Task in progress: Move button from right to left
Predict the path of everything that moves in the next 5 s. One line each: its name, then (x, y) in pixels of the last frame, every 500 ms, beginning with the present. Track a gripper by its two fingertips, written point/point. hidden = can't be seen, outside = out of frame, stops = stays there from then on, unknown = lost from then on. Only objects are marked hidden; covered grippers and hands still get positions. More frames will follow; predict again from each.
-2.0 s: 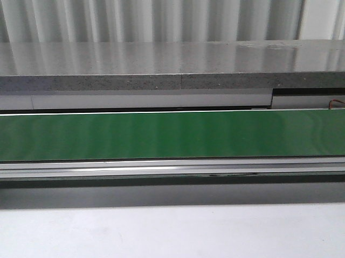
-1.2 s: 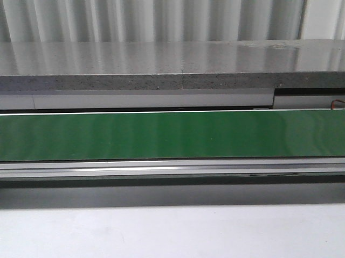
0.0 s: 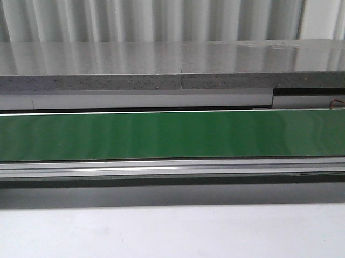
yellow-capped push button: hidden hidden hidden hidden hidden hidden hidden hidden (344, 117) (338, 117) (322, 118)

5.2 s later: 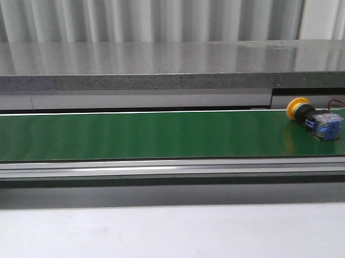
yellow-capped push button: (315, 119) (296, 119) (277, 120) (257, 120) (237, 120) (217, 121) (197, 121) (178, 121) (161, 122) (141, 122) (123, 123)
robot's left gripper: outside outside outside outside outside outside outside outside outside (25, 96)/(71, 86) (89, 110)/(130, 102)

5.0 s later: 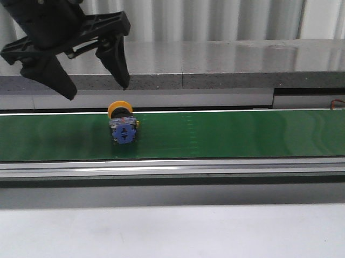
yellow-capped push button: (123, 123) (102, 123) (53, 97) (0, 58) hidden hidden hidden hidden hidden hidden hidden
robot's left gripper: (89, 110)/(130, 102) (89, 146)/(129, 143) (68, 138)/(89, 140) outside outside outside outside outside outside outside outside

